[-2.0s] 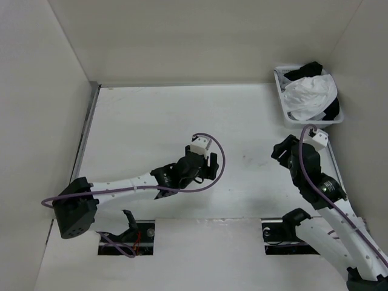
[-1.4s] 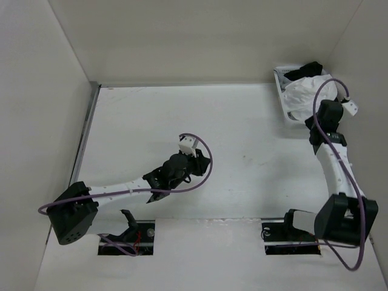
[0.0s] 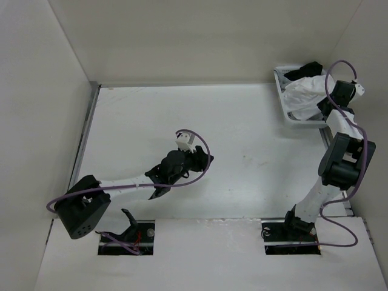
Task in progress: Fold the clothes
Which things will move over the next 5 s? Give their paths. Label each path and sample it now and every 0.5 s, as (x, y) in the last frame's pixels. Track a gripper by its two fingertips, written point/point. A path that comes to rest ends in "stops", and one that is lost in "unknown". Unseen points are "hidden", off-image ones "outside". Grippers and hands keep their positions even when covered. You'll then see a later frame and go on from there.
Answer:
white tank top: (310, 97) (275, 108) (211, 151) (207, 165) (207, 165) (207, 165) (207, 165) (207, 165) (199, 165) (182, 167) (184, 172)
robot's left gripper: (203, 154)/(213, 156) (193, 145)/(202, 146) (157, 138)/(165, 135) (164, 163)/(169, 161) (163, 187)/(175, 185) (172, 182)/(175, 181) (168, 173)/(170, 173) (166, 175)/(168, 174) (160, 154)/(162, 154) (106, 99)/(108, 98) (140, 108)/(142, 107)
robot's right gripper: (324, 106)/(324, 106) (290, 63)/(290, 63) (231, 113)/(231, 113) (223, 151)/(223, 151) (216, 204)/(223, 203) (213, 203)/(214, 203) (206, 200)/(214, 197) (205, 204)/(210, 202) (210, 194)/(210, 194) (258, 112)/(258, 112) (238, 117)/(238, 117)

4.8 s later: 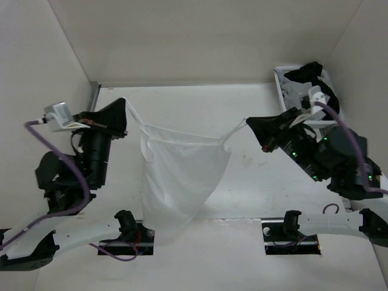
white tank top: (181, 173) (191, 164) (204, 138) (200, 150) (197, 148) (196, 132) (196, 132) (196, 132) (196, 132) (199, 137) (202, 144)
robot's left gripper: (122, 98)/(124, 97) (149, 108)/(151, 107) (127, 98)/(128, 98) (148, 94)/(151, 93) (158, 93)/(164, 91) (152, 135)/(157, 133) (152, 151)/(159, 148) (154, 156)/(158, 154) (155, 156)/(157, 155) (155, 152)/(156, 151) (141, 118)/(142, 117)
robot's right gripper: (246, 117)/(246, 117) (231, 112)/(231, 112) (276, 116)/(276, 116) (258, 95)/(258, 95) (228, 82)/(230, 82) (224, 127)/(224, 127) (229, 167)/(234, 167) (228, 169)/(235, 171) (223, 166)/(225, 167) (225, 162)/(225, 162) (253, 138)/(253, 138)

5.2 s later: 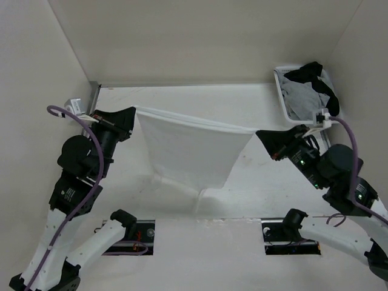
white tank top: (193, 149) (192, 126) (202, 122) (193, 155) (190, 150) (189, 138) (189, 138) (189, 138) (189, 139) (192, 166) (193, 157)
robot's left gripper: (134, 107)/(135, 106) (145, 86)/(147, 84) (155, 129)/(156, 128) (155, 169)/(156, 168) (151, 127)/(152, 126) (151, 115)/(156, 110) (149, 158)/(153, 154) (152, 154)/(155, 151) (153, 153)/(154, 152) (143, 136)/(144, 135) (152, 137)/(153, 136)
robot's right gripper: (257, 129)/(257, 129) (241, 91)/(241, 91) (243, 131)/(243, 131) (228, 194)/(228, 194) (227, 125)/(227, 125) (222, 112)/(227, 115) (226, 148)/(229, 149) (224, 153)/(227, 154) (224, 152)/(224, 152) (241, 156)/(241, 156) (232, 142)/(232, 142)

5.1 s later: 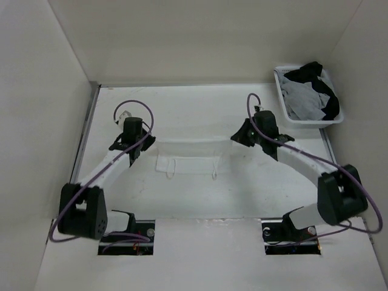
white tank top: (193, 156) (195, 156) (195, 157) (195, 158) (195, 158) (203, 161) (196, 163) (188, 164) stops
robot's left gripper: (152, 139)/(154, 137) (155, 137)/(156, 136) (154, 159)/(155, 158) (151, 163)/(154, 160) (163, 163)/(166, 161) (169, 170)/(174, 168) (162, 168)/(167, 165) (147, 156)/(151, 152) (175, 161)/(179, 158) (175, 169)/(179, 167) (168, 164)/(173, 161)
robot's right gripper: (232, 138)/(232, 138) (234, 138)/(234, 138) (234, 161)/(234, 161) (231, 158)/(237, 161) (228, 158)/(229, 158) (240, 154)/(240, 154) (204, 152)/(204, 152) (174, 166)/(179, 164) (190, 154)/(190, 154) (192, 153)/(192, 153) (195, 150)/(195, 150)

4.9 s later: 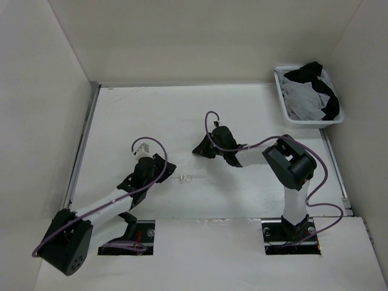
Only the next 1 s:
robot's left gripper: (170, 169)/(175, 165) (147, 162)/(156, 156) (135, 169)/(144, 162)
robot's right gripper: (194, 151)/(194, 151) (207, 138)/(213, 139) (235, 151)/(245, 154)

